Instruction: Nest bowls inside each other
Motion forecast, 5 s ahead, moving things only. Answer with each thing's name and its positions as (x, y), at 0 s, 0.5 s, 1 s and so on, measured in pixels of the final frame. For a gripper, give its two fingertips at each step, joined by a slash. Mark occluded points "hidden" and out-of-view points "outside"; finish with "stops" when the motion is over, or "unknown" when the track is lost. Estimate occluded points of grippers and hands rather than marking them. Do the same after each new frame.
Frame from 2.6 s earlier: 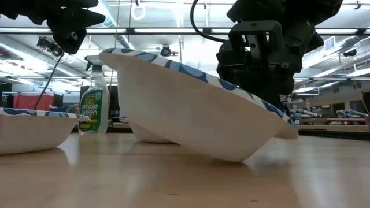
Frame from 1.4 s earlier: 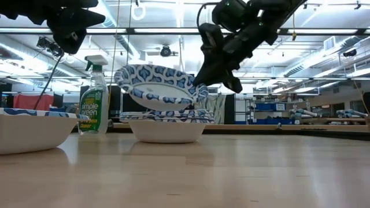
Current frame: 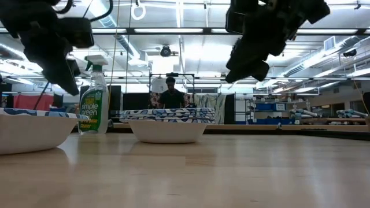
blue-patterned paper bowl: (30, 131) (30, 131) (31, 131) (34, 130) (41, 126) (48, 120) (55, 114) (94, 99) (154, 78) (166, 98) (164, 121)
robot's left gripper: (76, 94)/(73, 88) (45, 121)/(30, 116) (31, 133)/(19, 132) (35, 130)/(31, 128) (47, 119)/(43, 116) (105, 74)/(103, 69) (96, 80)/(96, 80) (117, 29)/(117, 29) (156, 35)/(156, 35) (169, 66)/(169, 66) (158, 81)/(160, 79)
robot's right gripper: (228, 69)/(227, 81) (234, 82)/(233, 95) (238, 86)/(236, 99) (239, 85)/(237, 98) (244, 70)/(242, 83) (246, 65)/(244, 77) (246, 65)/(244, 77) (245, 64)/(244, 76) (244, 61)/(243, 74) (239, 53)/(239, 67) (235, 53)/(236, 67)

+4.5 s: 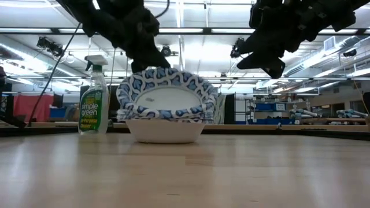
blue-patterned paper bowl: (166, 98) (164, 121) (164, 121) (166, 122) stops
robot's left gripper: (169, 66)/(169, 66) (158, 81)/(160, 79) (156, 102)/(155, 101) (151, 123)/(150, 124) (155, 91)/(154, 89) (135, 39)/(131, 30) (105, 26)/(96, 14) (87, 24)/(77, 13) (80, 29)/(71, 21) (52, 6)/outside (60, 15)/(45, 6)
robot's right gripper: (239, 53)/(239, 67) (235, 53)/(236, 67) (193, 80)/(196, 86) (183, 127)/(187, 128) (190, 75)/(193, 80) (228, 50)/(229, 57) (259, 37)/(258, 46) (277, 36)/(275, 43) (290, 39)/(285, 47) (290, 42)/(286, 50) (288, 41)/(286, 51)

